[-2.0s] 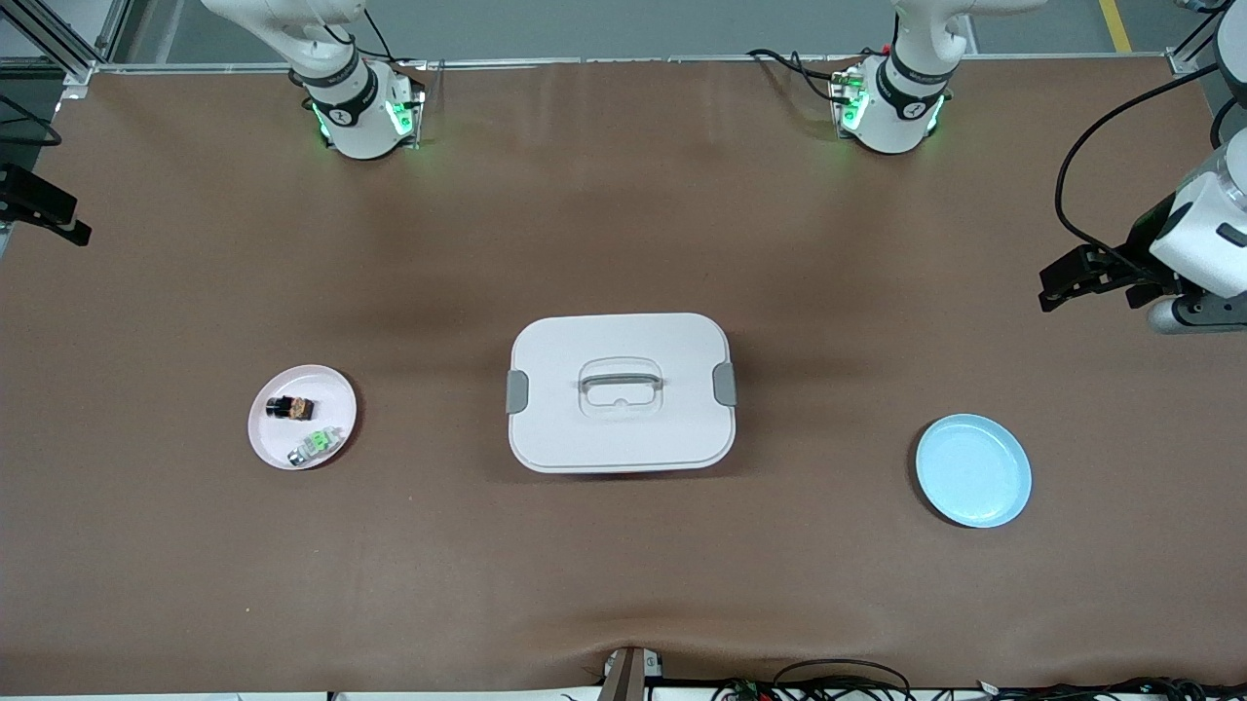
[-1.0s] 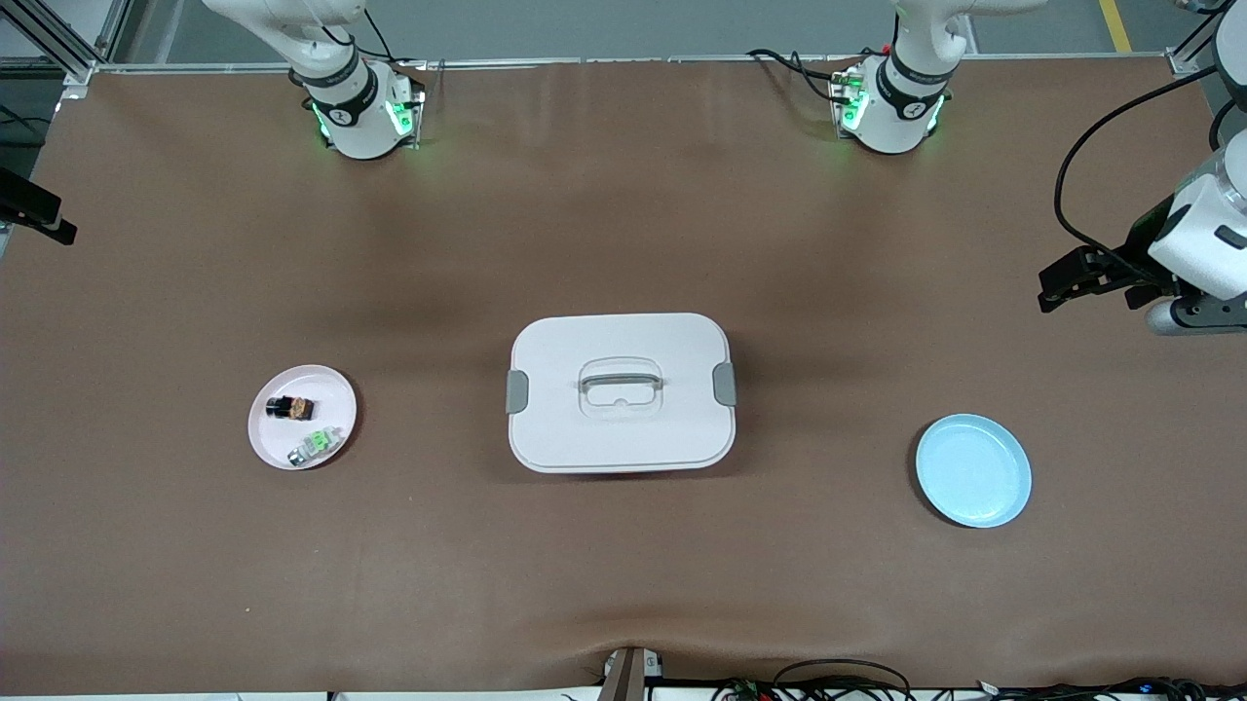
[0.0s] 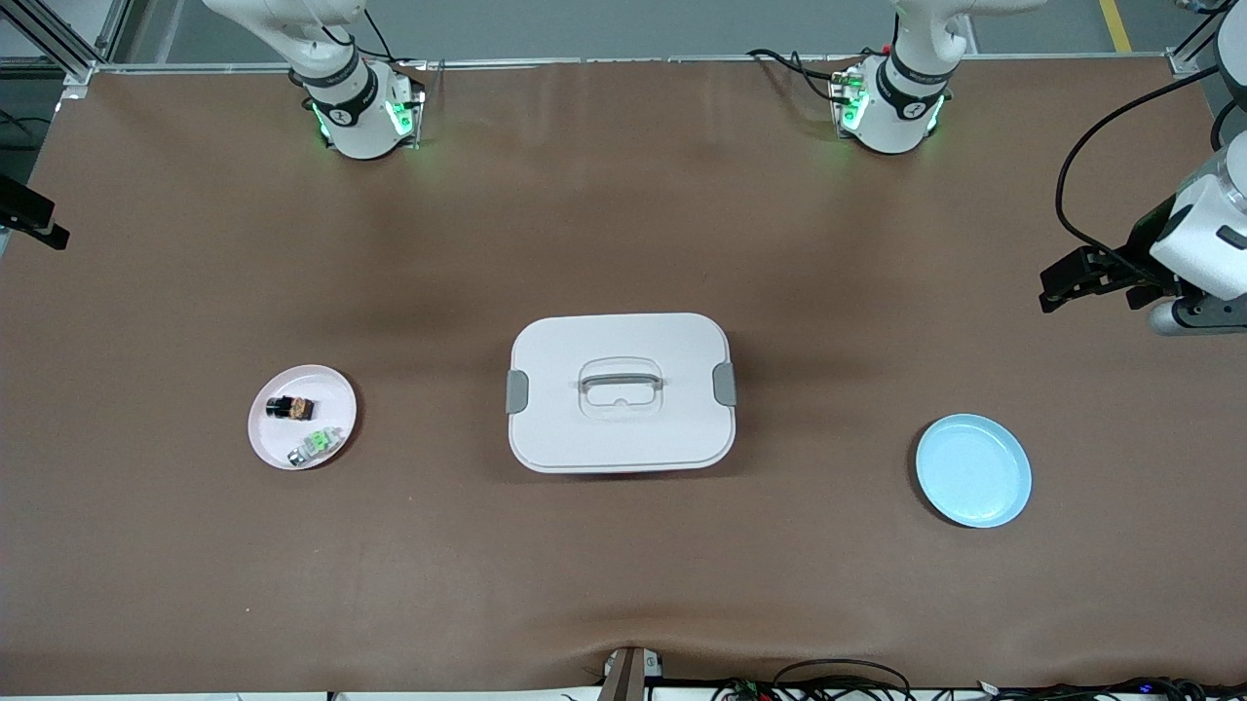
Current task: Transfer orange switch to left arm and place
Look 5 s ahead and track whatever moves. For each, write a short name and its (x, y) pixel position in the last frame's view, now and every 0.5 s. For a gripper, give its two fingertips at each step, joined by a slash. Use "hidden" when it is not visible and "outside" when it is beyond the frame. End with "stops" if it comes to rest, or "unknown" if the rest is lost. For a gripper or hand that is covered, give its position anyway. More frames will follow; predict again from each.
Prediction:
robot's right gripper: outside/(63, 242) outside/(69, 265) (34, 324)/(105, 328) (70, 364)/(136, 368) (155, 402)/(211, 404) (214, 400)/(264, 402) (236, 406)/(284, 408) (255, 416)/(304, 415) stops

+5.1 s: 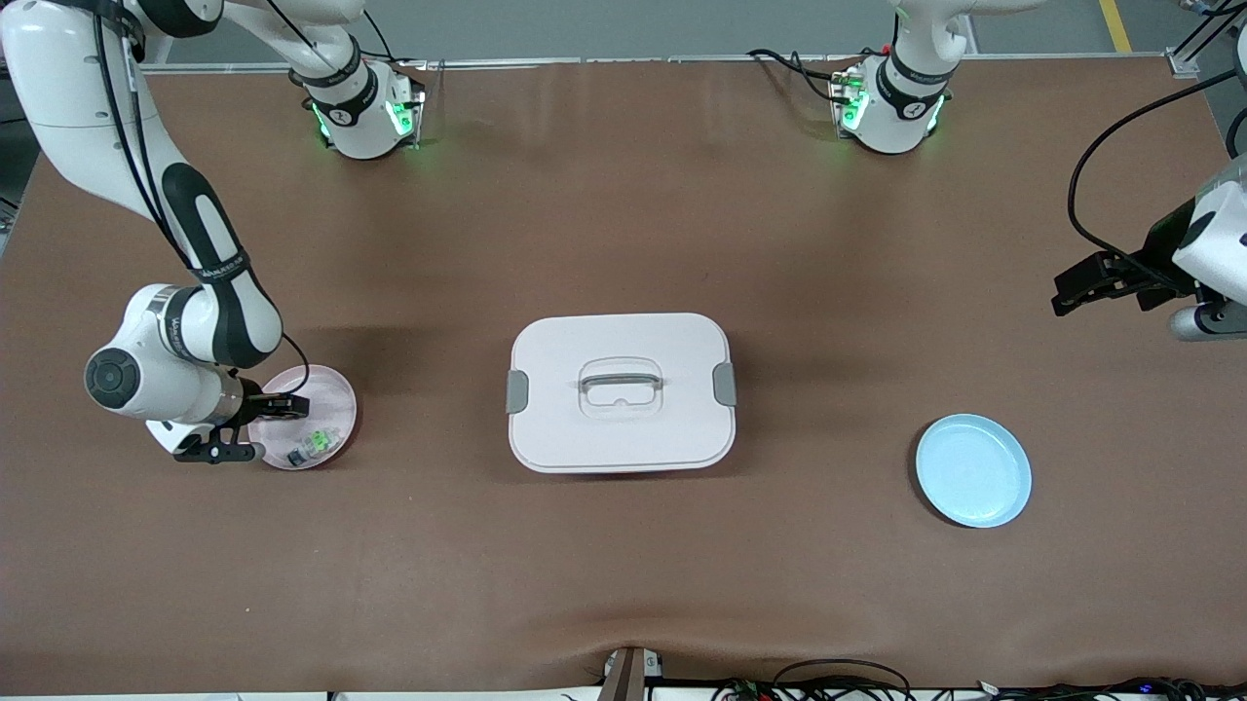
orange and black switch: (290, 409) (294, 403) (350, 387) (406, 372) (486, 358) (577, 349) (638, 341) (680, 324) (719, 305) (741, 295) (750, 290)
robot's left gripper: (1059, 309)/(1136, 304) (1059, 309)/(1136, 304) (1060, 309)/(1138, 304) (1049, 316)/(1125, 312) (1006, 314)/(1055, 312) (979, 321)/(1001, 322) (944, 345)/(958, 345) (841, 325)/(865, 330) (786, 295)/(817, 305) (756, 279)/(790, 292) (733, 285)/(768, 298)
robot's right gripper: (264, 411)/(301, 410) (274, 403)/(309, 404) (278, 382)/(309, 392) (370, 361)/(399, 384) (480, 333)/(506, 369) (570, 328)/(588, 371) (632, 317)/(643, 365) (693, 294)/(698, 345) (720, 281)/(722, 333) (743, 266)/(744, 319) (756, 266)/(755, 319)

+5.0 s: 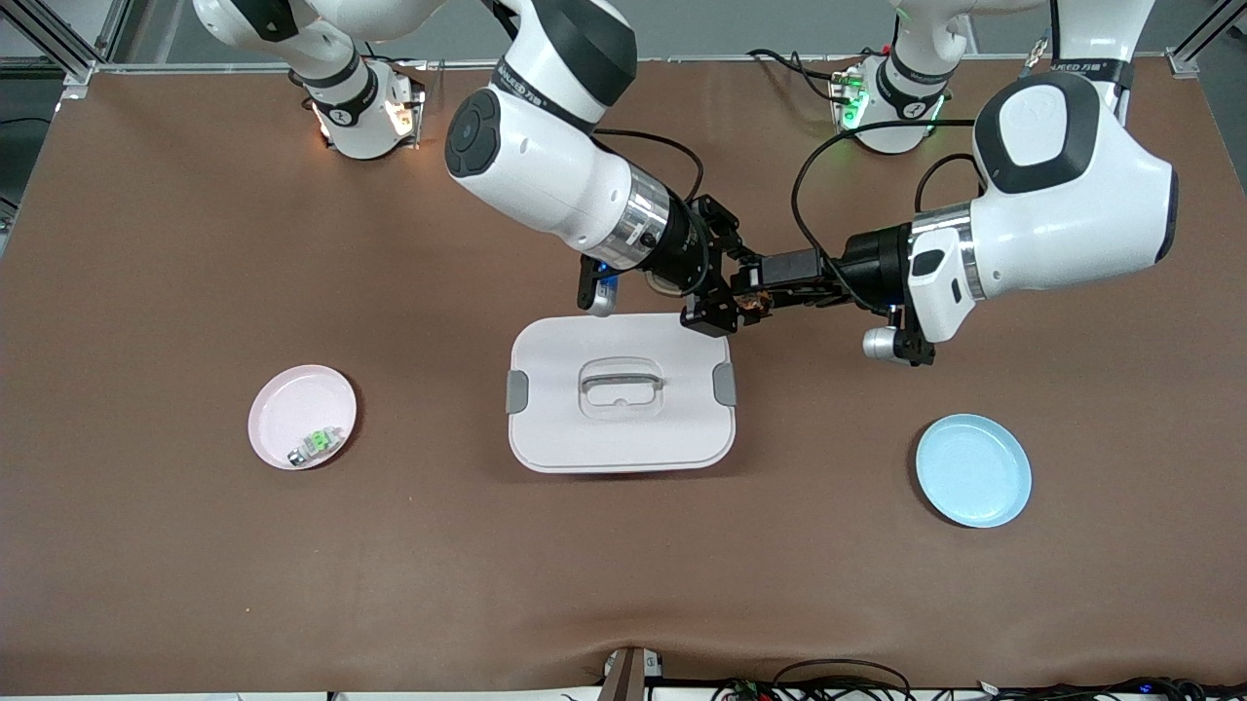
orange and black switch: (750, 290) (753, 289) (758, 289) (766, 292) (779, 295) (834, 304) (891, 315) (956, 338) (1008, 379) (1011, 416) (1014, 454)
robot's left gripper: (733, 285)/(768, 297) (730, 298)/(765, 307) (729, 303)/(746, 306) (734, 306)/(749, 310) (750, 318)/(763, 320) (782, 332)/(798, 333) (872, 333)/(892, 331) (943, 359)/(964, 353) (995, 400)/(1012, 390) (988, 438)/(1003, 425) (1013, 472)/(1022, 456)
robot's right gripper: (756, 266)/(755, 319) (760, 265)/(758, 319) (762, 266)/(760, 320) (767, 269)/(765, 323) (757, 268)/(753, 340) (678, 283)/(695, 350) (550, 291)/(597, 337) (407, 316)/(474, 327) (252, 370)/(327, 352) (124, 371)/(203, 357) (102, 370)/(182, 363)

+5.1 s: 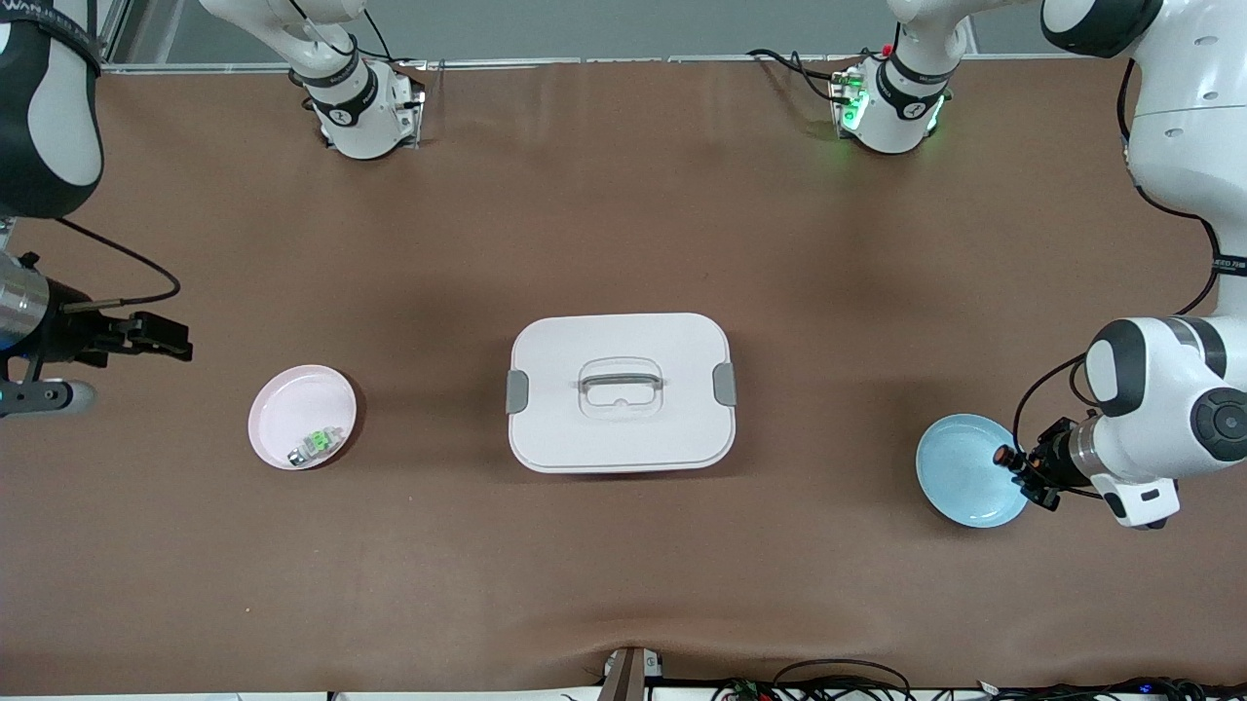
orange and black switch: (1015, 463) (1000, 465) (985, 467) stops
robot's left gripper: (1018, 481)/(1024, 463) (1005, 489)/(1006, 469) (985, 482)/(986, 463) (984, 488)/(986, 460) (995, 504)/(998, 452) (1014, 508)/(1025, 457) (1046, 491)/(1074, 445) (1089, 457)/(1139, 426) (1097, 421)/(1155, 395) (1098, 389)/(1164, 370) (1066, 361)/(1139, 346)
robot's right gripper: (107, 360)/(185, 354) (113, 338)/(183, 338) (64, 315)/(135, 323) (41, 302)/(118, 310) (34, 289)/(113, 297) (39, 281)/(120, 288) (36, 276)/(115, 285) (41, 264)/(118, 272) (36, 267)/(114, 275) (32, 264)/(108, 276) (31, 258)/(107, 270)

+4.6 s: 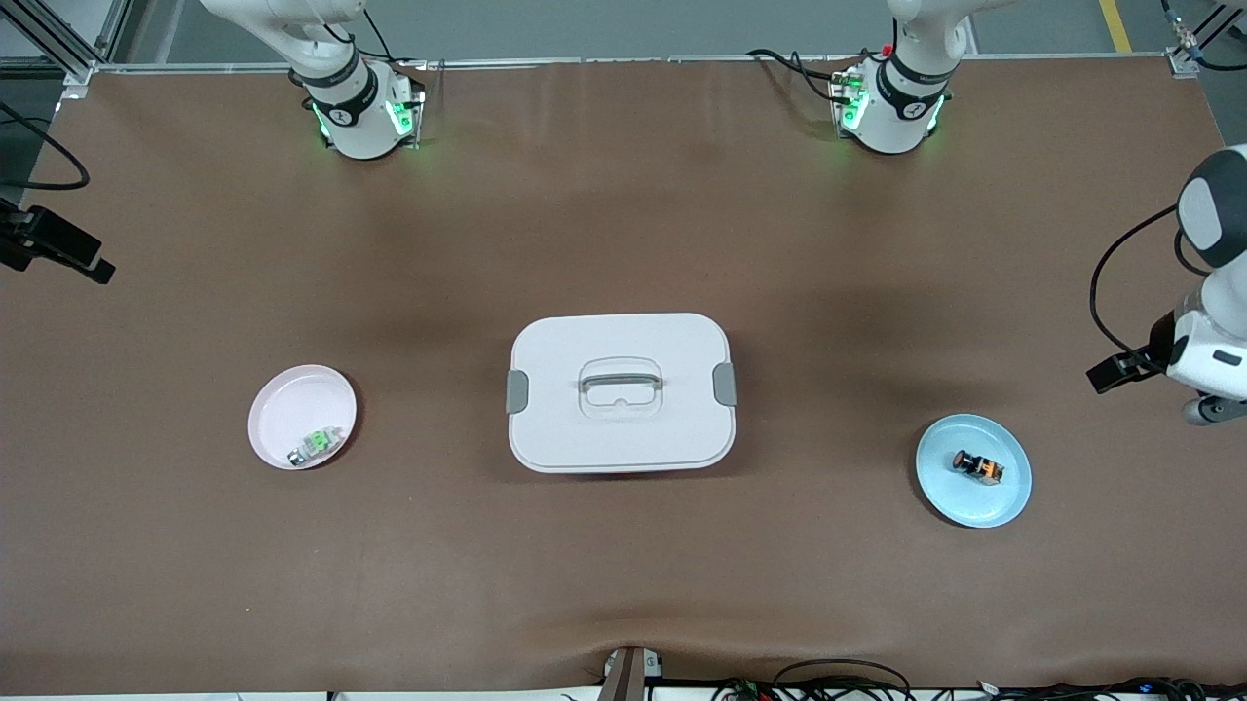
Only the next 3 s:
robot's left gripper: (1100, 387)/(1167, 367) (1058, 360)/(1130, 345) (1080, 331)/(1152, 315) (1095, 270)/(1176, 255) (1067, 274)/(1148, 265) (1053, 272)/(1133, 266) (1046, 278)/(1125, 273)

